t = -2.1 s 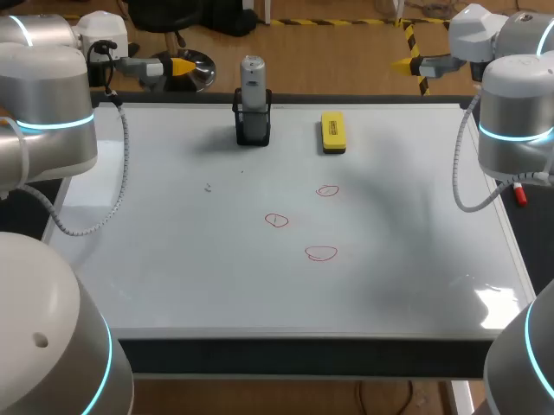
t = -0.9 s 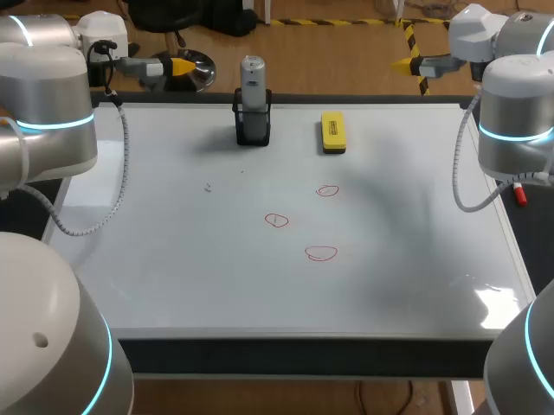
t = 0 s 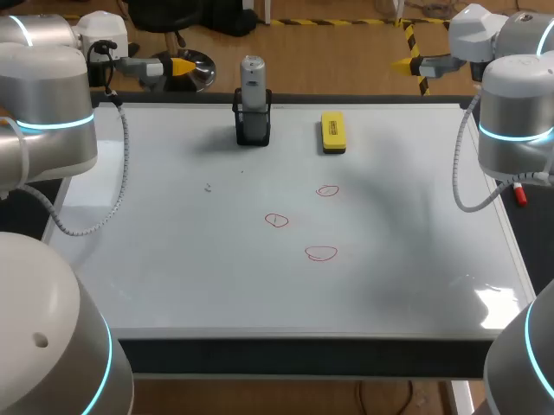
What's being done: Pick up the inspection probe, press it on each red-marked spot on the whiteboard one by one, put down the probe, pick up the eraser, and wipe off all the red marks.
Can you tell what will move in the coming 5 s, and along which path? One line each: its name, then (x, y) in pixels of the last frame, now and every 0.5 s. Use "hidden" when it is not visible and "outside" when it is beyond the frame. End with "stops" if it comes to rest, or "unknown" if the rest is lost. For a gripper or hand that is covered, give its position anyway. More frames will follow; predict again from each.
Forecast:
robot's left gripper: (163, 55) (163, 55) (163, 55) (163, 55) (163, 55) (171, 54) (188, 58) (217, 67) (233, 81) (249, 90) (265, 85)

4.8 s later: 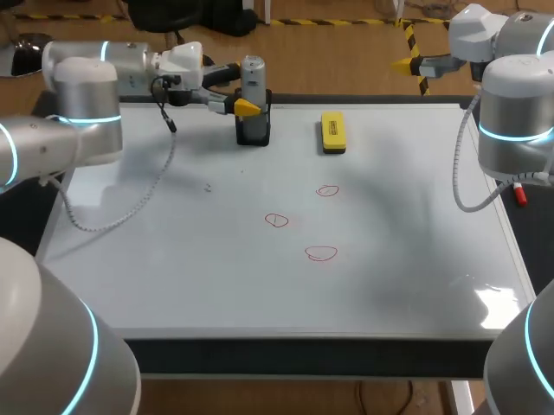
grey inspection probe: (254, 98) (254, 98) (254, 98) (254, 98) (254, 98) (254, 98) (254, 96) (253, 89) (252, 79) (250, 70) (246, 51)
robot's left gripper: (259, 86) (270, 85) (269, 82) (268, 82) (263, 83) (264, 85) (267, 84) (265, 85) (263, 82) (262, 61) (258, 37)

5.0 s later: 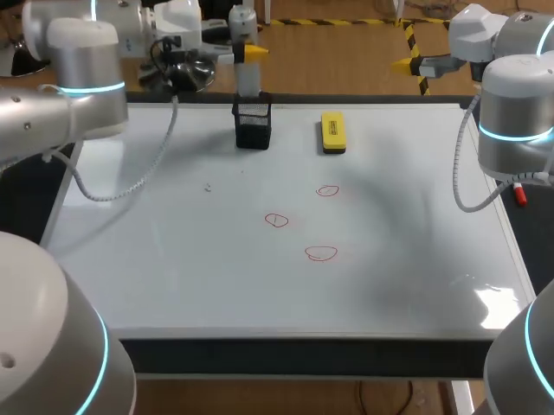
grey inspection probe: (246, 51) (224, 42) (198, 52) (179, 77) (175, 94) (174, 109) (176, 117) (177, 123) stops
robot's left gripper: (258, 37) (238, 23) (209, 38) (190, 64) (184, 85) (184, 99) (188, 102) (188, 107) stops

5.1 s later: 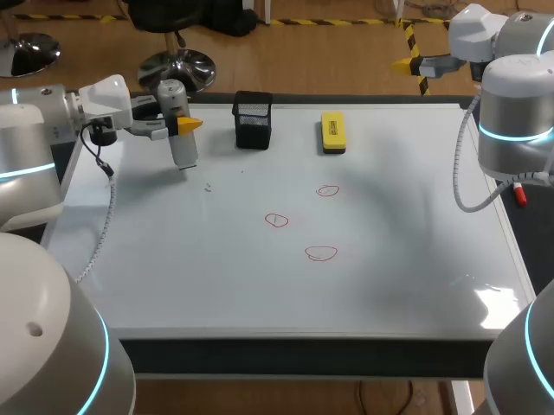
robot's right gripper: (419, 46) (417, 47) (388, 51) (371, 62) (365, 73) (362, 89) (355, 96) (344, 107) (345, 116) (344, 120) (338, 125)

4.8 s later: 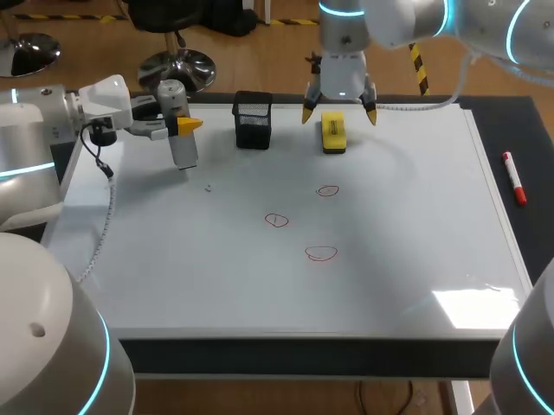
yellow whiteboard eraser: (333, 132) (333, 132) (333, 132) (333, 132) (333, 132) (332, 132) (332, 132) (336, 128) (353, 118) (374, 106) (394, 101)
robot's right gripper: (340, 123) (334, 127) (334, 132) (332, 130) (333, 131) (333, 129) (333, 130) (336, 127) (354, 110) (375, 100) (398, 98)

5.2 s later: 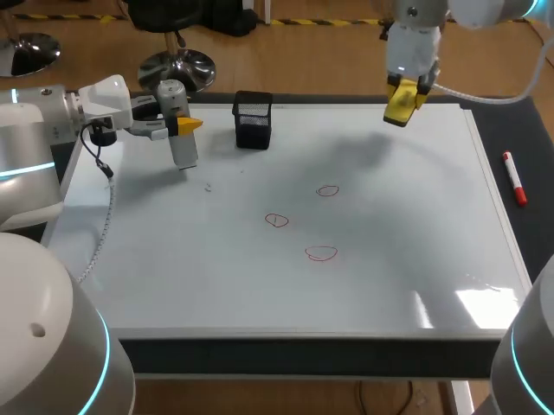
grey inspection probe: (178, 124) (178, 124) (178, 124) (178, 124) (185, 122) (209, 132) (230, 145) (252, 157) (261, 167) (268, 175) (271, 180)
yellow whiteboard eraser: (403, 103) (420, 104) stops
robot's left gripper: (189, 109) (189, 109) (189, 109) (189, 109) (196, 106) (219, 117) (245, 134) (267, 147) (279, 159) (283, 164) (285, 169)
robot's right gripper: (407, 100) (425, 101) (429, 104) stops

